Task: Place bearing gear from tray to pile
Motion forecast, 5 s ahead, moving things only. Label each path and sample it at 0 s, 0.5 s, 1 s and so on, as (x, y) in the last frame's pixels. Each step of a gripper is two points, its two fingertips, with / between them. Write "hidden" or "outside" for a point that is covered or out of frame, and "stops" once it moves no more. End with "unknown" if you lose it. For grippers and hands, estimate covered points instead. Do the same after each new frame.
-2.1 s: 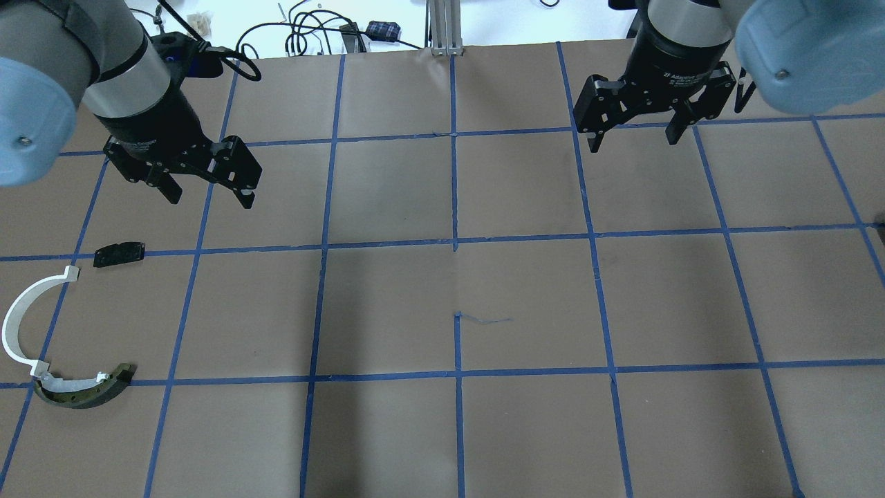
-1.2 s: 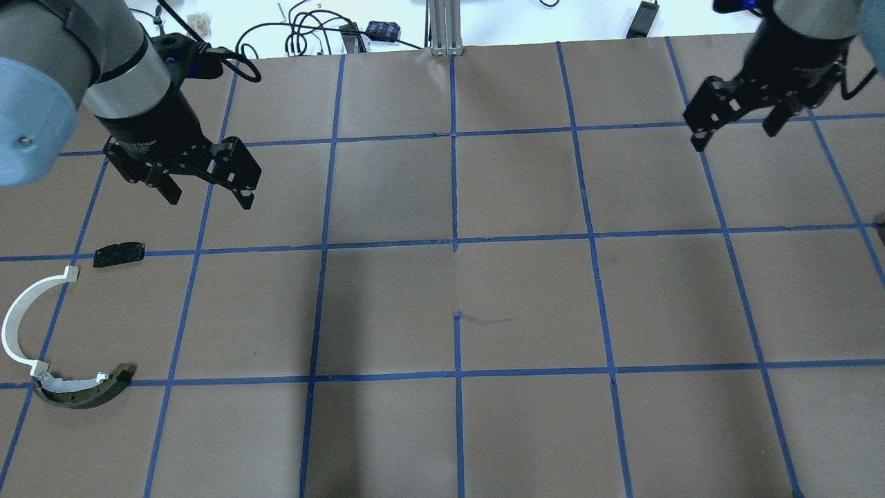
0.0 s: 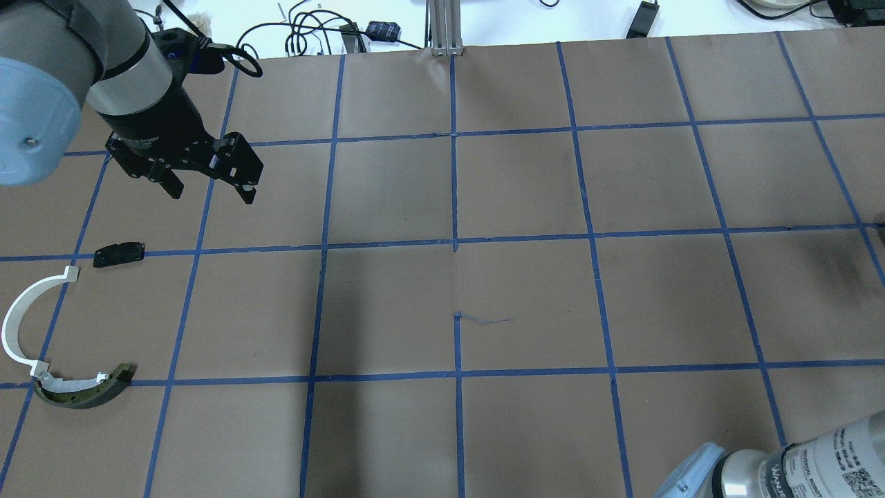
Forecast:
small black bearing gear: hidden hidden hidden hidden hidden hidden hidden (660, 196) (557, 228) (455, 259) (416, 271)
robot's left gripper: (184, 196)/(250, 200) (183, 191)/(250, 194) (184, 189)/(251, 191) (187, 187)/(253, 189) (186, 188)/(252, 190) (186, 188)/(252, 191) (188, 184)/(254, 186) (187, 184)/(253, 187) (188, 184)/(253, 187) (188, 182)/(253, 185) (196, 181)/(259, 182)
robot's right gripper: outside outside outside outside outside outside (859, 199)/(868, 191) (628, 186)/(640, 181) (447, 245)/(460, 243) (419, 273)/(443, 271) (514, 204)/(567, 199)

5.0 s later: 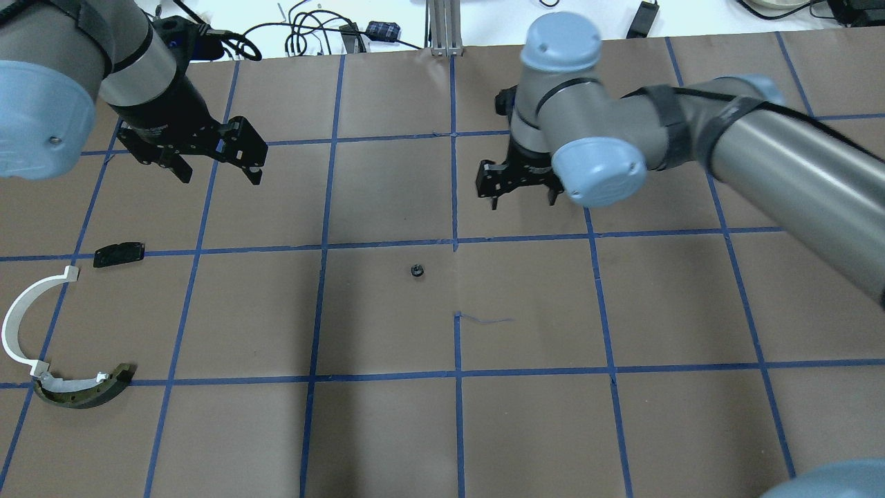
small black bearing gear: (416, 271) (416, 271) (416, 271) (416, 271) (416, 271) (416, 271) (414, 269) (397, 256) (305, 216) (189, 213) (117, 241)
robot's left gripper: (194, 180)/(258, 181) (282, 191)/(338, 191) (357, 219)/(406, 224) (382, 245)/(429, 252) (387, 263)/(433, 271) (391, 270)/(430, 277) (404, 274)/(419, 276) (395, 256)/(410, 259) (312, 217)/(328, 218) (176, 216)/(192, 217) (90, 244)/(106, 244)
robot's right gripper: (500, 209)/(552, 204) (729, 167)/(785, 159) outside outside outside outside outside outside outside outside outside

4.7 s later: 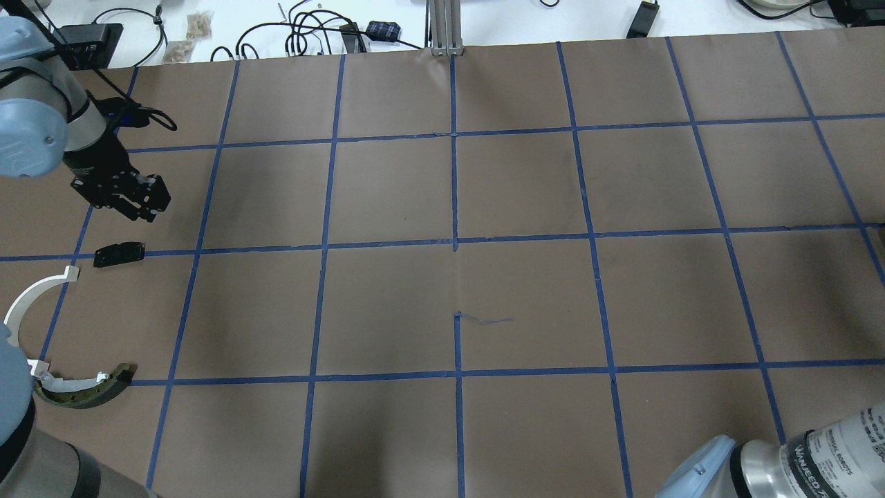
small black bearing gear: (141, 217) (102, 256) (81, 289) (91, 300) (94, 303) (94, 303) (94, 303) (94, 303) (94, 303) hidden hidden
small black bearing gear: hidden hidden (784, 164) (574, 181) (461, 219) (394, 259) stops
robot's left gripper: (139, 223)/(155, 224) (73, 262)/(89, 261) (83, 295)/(98, 293) (85, 305)/(99, 303) (74, 307)/(105, 303) (69, 269)/(114, 267) (108, 225)/(155, 228) (185, 194)/(236, 197) (286, 192)/(337, 198) (357, 216)/(405, 222) (367, 243)/(412, 249)
robot's right gripper: outside outside (794, 157)/(809, 154) (562, 173)/(577, 173) (429, 246)/(442, 248) (411, 243)/(444, 245) (510, 155)/(567, 153) (614, 113)/(686, 111) (607, 125)/(685, 114) (610, 150)/(684, 135) (631, 145)/(706, 128)

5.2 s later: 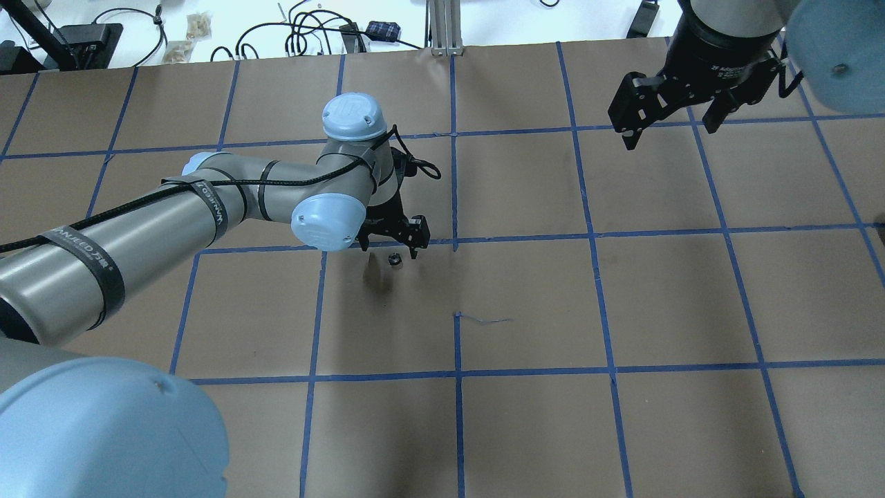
small black bearing gear: (394, 259) (394, 259) (386, 251) (377, 243) (353, 231) (227, 212) (109, 249) (92, 287) (98, 293) (102, 296) (106, 300)
robot's left gripper: (369, 249)/(413, 255) (373, 254)/(412, 260) (377, 257)/(409, 261) (388, 258)/(399, 260) (355, 232)/(367, 233) (218, 202)/(230, 203) (100, 253)/(111, 254) (90, 291)/(101, 290) (95, 296)/(106, 295) (96, 298)/(107, 297) (86, 297)/(114, 296)

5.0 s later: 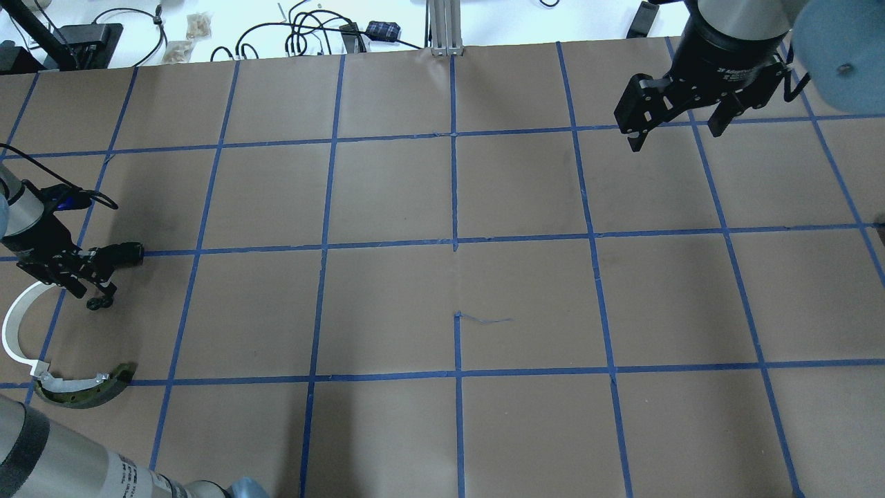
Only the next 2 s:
robot's left gripper: (86, 297)/(114, 296) (72, 274)/(118, 270) (106, 187)/(162, 182) (170, 164)/(234, 160) (195, 181)/(263, 176)

